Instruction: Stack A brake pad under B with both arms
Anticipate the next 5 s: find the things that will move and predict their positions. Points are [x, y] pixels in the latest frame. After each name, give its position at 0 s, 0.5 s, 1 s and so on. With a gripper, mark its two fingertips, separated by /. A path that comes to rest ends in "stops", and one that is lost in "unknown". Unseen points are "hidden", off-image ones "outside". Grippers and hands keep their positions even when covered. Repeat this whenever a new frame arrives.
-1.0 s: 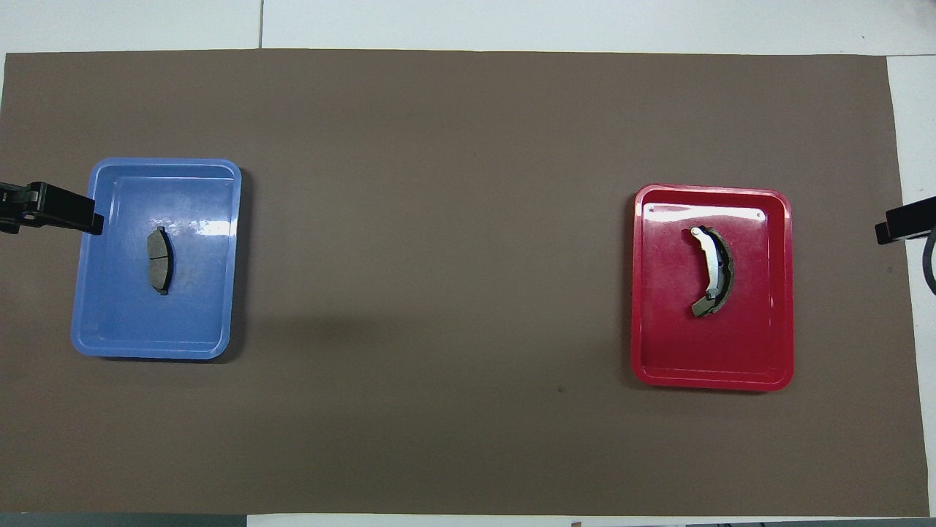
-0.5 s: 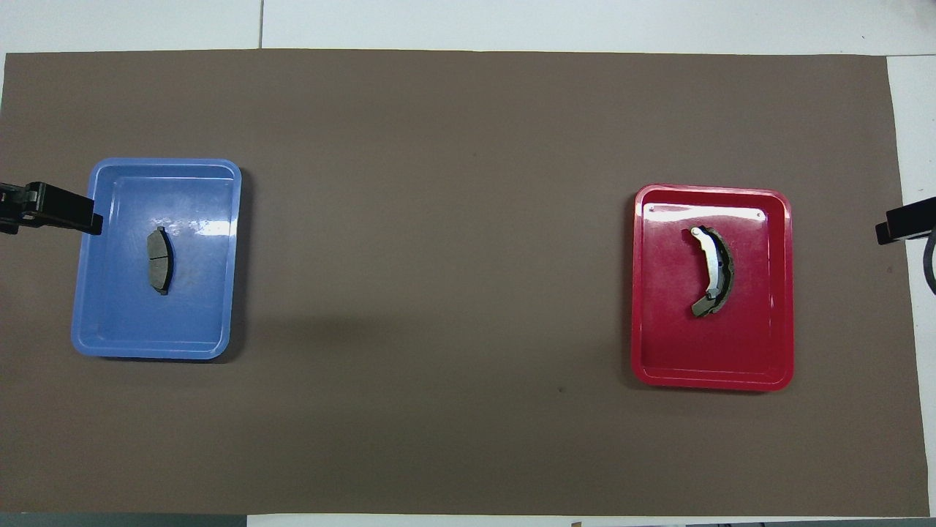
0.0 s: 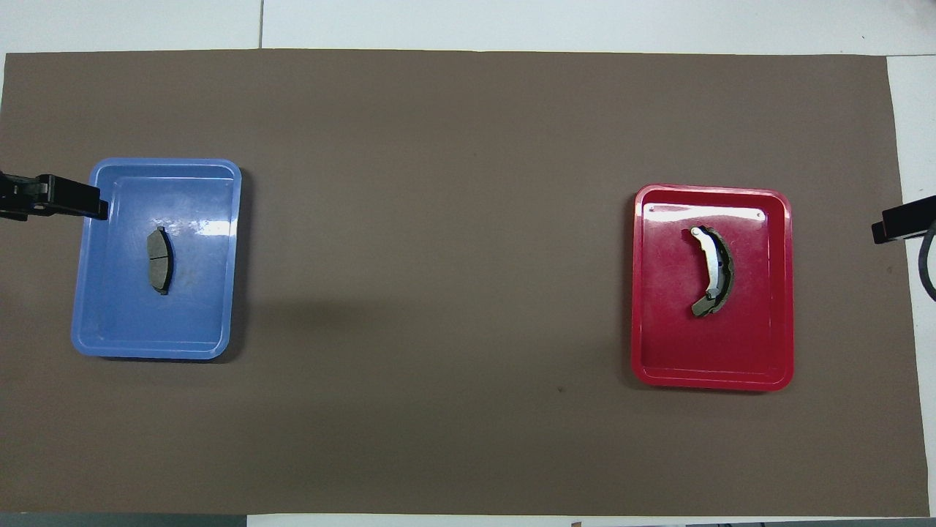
small flat grey brake pad: [159, 259] [159, 259] [159, 259] [159, 259] [159, 259] [168, 236] [289, 239] [407, 254] [427, 259] stops
curved brake shoe: [712, 271] [712, 271] [712, 271] [712, 271] [712, 271] [712, 271] [723, 261] [748, 237] [759, 230] [747, 230] [599, 242]
robot's left gripper: [93, 207]/[16, 209] [140, 227]/[79, 228] [167, 249]/[116, 250] [171, 260]/[127, 262] [166, 263]/[144, 264] [157, 240]/[134, 240] [329, 250]/[307, 249] [425, 258]/[404, 257] [445, 263]/[409, 260] [397, 220]/[346, 224] [223, 201]/[161, 206]
robot's right gripper: outside/[881, 232] [853, 226]/[785, 230] [746, 237]/[693, 243] [736, 253]/[687, 258] [738, 261]/[702, 265] [728, 266]/[705, 268] [738, 256]/[714, 259] [762, 229]/[736, 233] [774, 224]/[748, 228] [766, 224]/[739, 228] [612, 228]/[585, 230]

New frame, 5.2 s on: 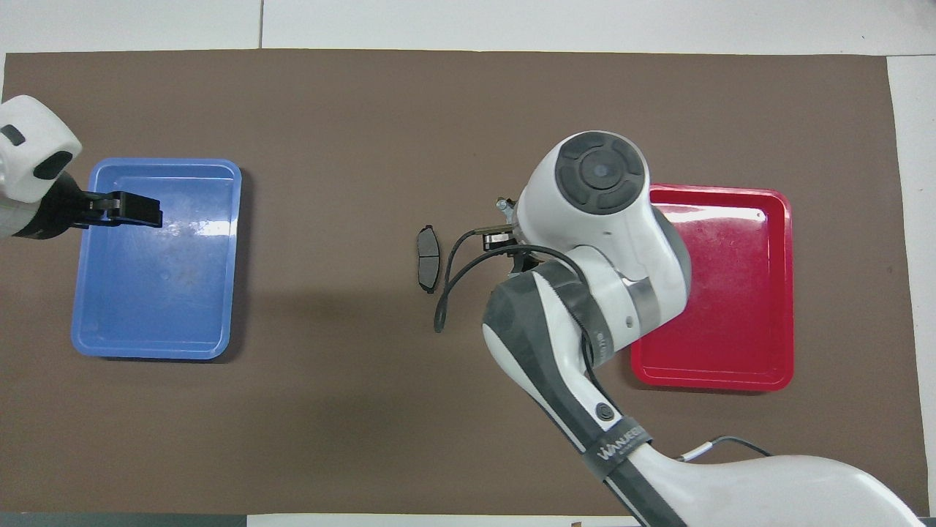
curved brake shoe: [519, 249] [427, 261] stops
robot's left gripper: [150, 215]/[80, 217] [78, 235]/outside [84, 242]/[3, 245] [73, 242]/outside stops
robot's right gripper: [538, 247]/[512, 249] [456, 260]/[432, 260] [447, 255]/[424, 254] [450, 257]/[427, 257] [448, 257]/[425, 258] [450, 259]/[423, 260] [469, 238]/[413, 238] [669, 202]/[603, 195] [906, 243]/[828, 239] [923, 251]/[840, 250] outside/[856, 239]

